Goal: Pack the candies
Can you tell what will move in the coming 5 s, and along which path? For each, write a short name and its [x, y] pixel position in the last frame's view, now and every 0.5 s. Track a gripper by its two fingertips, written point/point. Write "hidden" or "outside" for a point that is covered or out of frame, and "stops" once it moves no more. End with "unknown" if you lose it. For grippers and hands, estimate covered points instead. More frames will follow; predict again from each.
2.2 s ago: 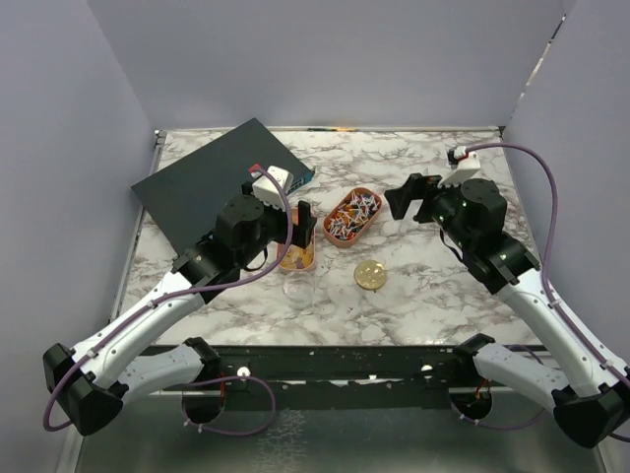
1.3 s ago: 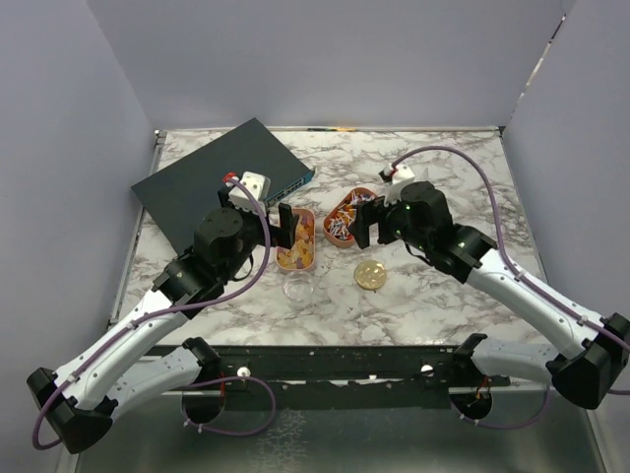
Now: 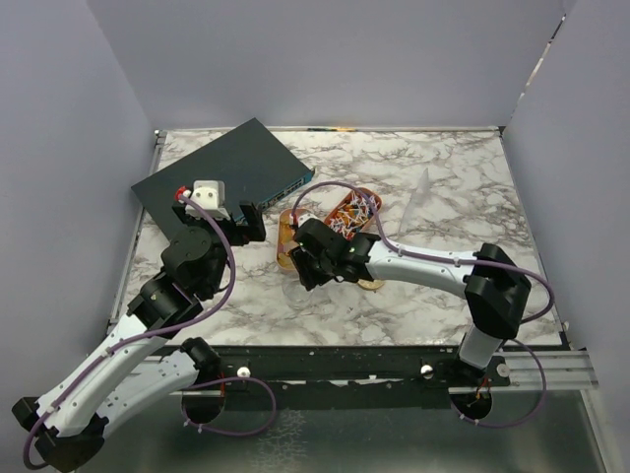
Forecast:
clear round jar: [299, 290] [306, 290] [313, 290] [326, 294] [340, 301] stops
robot's right gripper: [302, 282]/[315, 274] [312, 284]/[315, 282] [319, 282]/[319, 282] [346, 291]/[346, 291] [352, 294]/[358, 291] [343, 266]/[360, 260] [335, 225]/[352, 220] [328, 204]/[341, 202] [326, 210]/[338, 210] [326, 209]/[336, 210] [330, 210]/[330, 210]

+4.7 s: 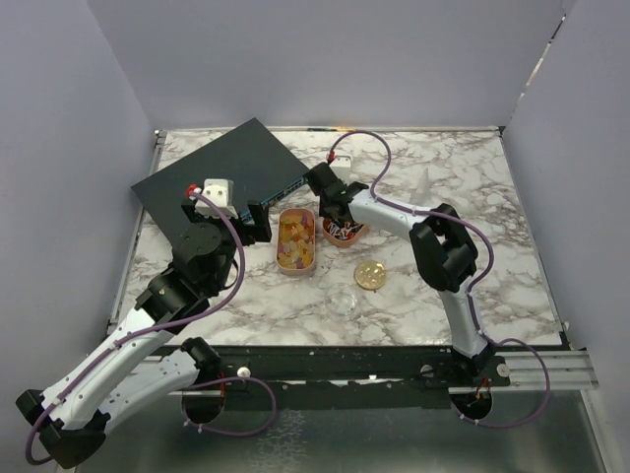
orange tray of lollipops: [352, 217] [355, 215] [361, 220] [364, 224] stops
pink tray of gummy candies: [296, 240] [296, 240] [296, 240] [296, 240] [296, 240] [296, 240] [296, 240] [298, 240] [306, 236] [322, 230] [322, 230]
small batch of colorful lollipops: [348, 223] [354, 223] [361, 226] stops
robot's left gripper: [224, 203]/[266, 204] [224, 203]/[266, 205] [230, 204]/[271, 206] [247, 210]/[286, 213] [251, 219]/[282, 215] [263, 238]/[280, 234] [271, 243]/[280, 241] [276, 243]/[278, 243] [287, 238]/[287, 238] [304, 232]/[304, 232] [301, 233]/[309, 232]
robot's right gripper: [328, 210]/[334, 210] [332, 212]/[332, 212] [347, 227]/[347, 227] [345, 219]/[351, 219] [359, 213]/[369, 212] [367, 229]/[377, 228] [367, 232]/[374, 231] [367, 233]/[374, 232] [372, 233]/[379, 232] [382, 240]/[390, 239] [389, 236]/[401, 235]

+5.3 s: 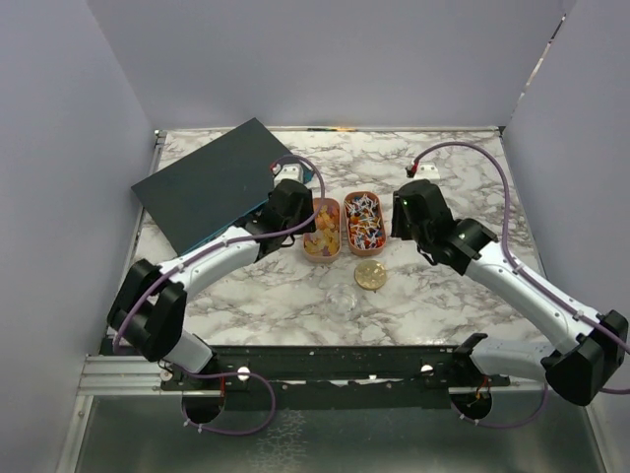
clear plastic scoop: hidden hidden [415, 200] [415, 200] [415, 200] [415, 200] [384, 210] [352, 221] [337, 256] [337, 280] [342, 294]
robot's left gripper: [294, 218]/[312, 218] [274, 200]/[305, 205] [262, 213]/[298, 221] [261, 210]/[297, 219] [261, 210]/[297, 219] [259, 210]/[296, 218] [257, 210]/[294, 217] [261, 212]/[297, 221] [268, 221]/[301, 234] [291, 243]/[313, 258] [303, 262]/[313, 275]
robot's right gripper: [394, 220]/[406, 219] [408, 209]/[424, 211] [397, 204]/[418, 208] [397, 213]/[413, 218] [401, 213]/[409, 216] [404, 215]/[408, 216] [394, 198]/[399, 199] [358, 244]/[361, 242] [345, 287]/[347, 285] [347, 300]/[348, 297] [358, 318]/[358, 314]

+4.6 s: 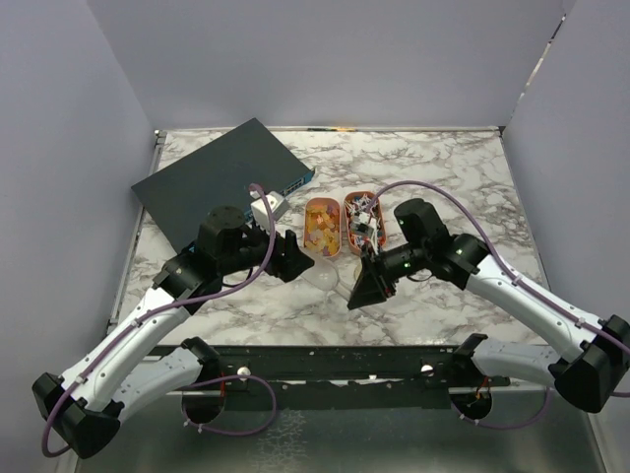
clear plastic scoop: [339, 284] [343, 297] [344, 300] [342, 295] [340, 282] [341, 273] [342, 273] [342, 272] [344, 271] [346, 268] [347, 257]
robot's left gripper: [295, 247]/[314, 261] [303, 264]/[312, 276] [307, 273]/[310, 277] [309, 276]/[309, 276] [305, 264]/[306, 264] [307, 262]/[307, 262] [307, 265]/[307, 265] [308, 265]/[309, 265] [310, 264]/[310, 264] [304, 266]/[316, 263] [289, 248]/[312, 246]
robot's right gripper: [348, 305]/[349, 302] [360, 321]/[359, 317] [361, 323]/[361, 319] [361, 321]/[361, 317] [362, 301]/[368, 277] [355, 287]/[361, 257] [348, 287]/[353, 261] [346, 281]/[350, 262] [348, 276]/[349, 267] [351, 274]/[354, 265] [356, 264]/[361, 256]

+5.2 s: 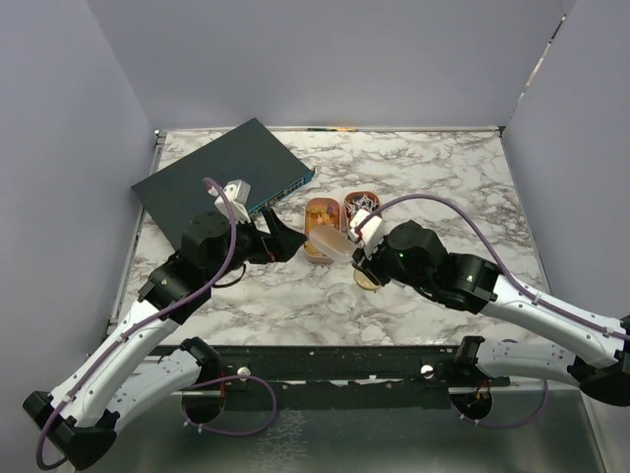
clear plastic scoop: [348, 252] [354, 253] [384, 249] [386, 247] [381, 240] stops
robot's left gripper: [275, 236]/[305, 236] [248, 218]/[285, 222] [251, 223]/[287, 229] [250, 225]/[286, 232] [252, 226]/[287, 235] [249, 225]/[286, 235] stops
robot's right gripper: [354, 261]/[358, 254] [357, 258]/[363, 252] [382, 254]/[389, 251] [386, 255]/[393, 252] [381, 250]/[388, 247] [376, 246]/[382, 243] [373, 243]/[379, 241] [370, 243]/[376, 241] [373, 245]/[379, 243] stops

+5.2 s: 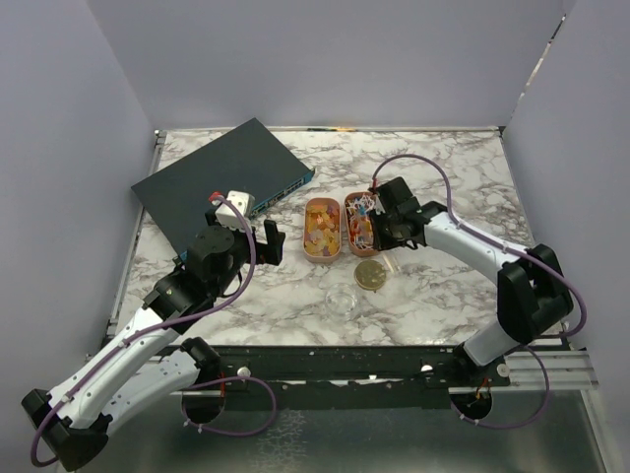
clear plastic scoop: [377, 241] [379, 236] [379, 232] [378, 259] [379, 291] [380, 291] [378, 286] [375, 280] [371, 277] [363, 274] [355, 272]
small batch of colorful lollipops: [364, 230] [368, 224] [370, 221] [367, 255] [365, 294] [354, 299] [342, 301] stops
robot's left gripper: [246, 225]/[283, 233] [246, 225]/[283, 233] [246, 226]/[283, 234] [242, 225]/[279, 233] [241, 224]/[278, 232] [241, 224]/[278, 233] [240, 224]/[277, 232] [241, 224]/[278, 233] [247, 226]/[283, 236] [273, 233]/[304, 249] [289, 242]/[317, 261]
robot's right gripper: [377, 245]/[384, 244] [382, 239]/[388, 237] [383, 244]/[389, 240] [379, 275]/[382, 268] [389, 299]/[389, 291] [394, 301]/[394, 293] [395, 297]/[395, 289] [396, 289]/[396, 281] [385, 286]/[386, 278] [366, 281]/[367, 273] [358, 275]/[360, 267]

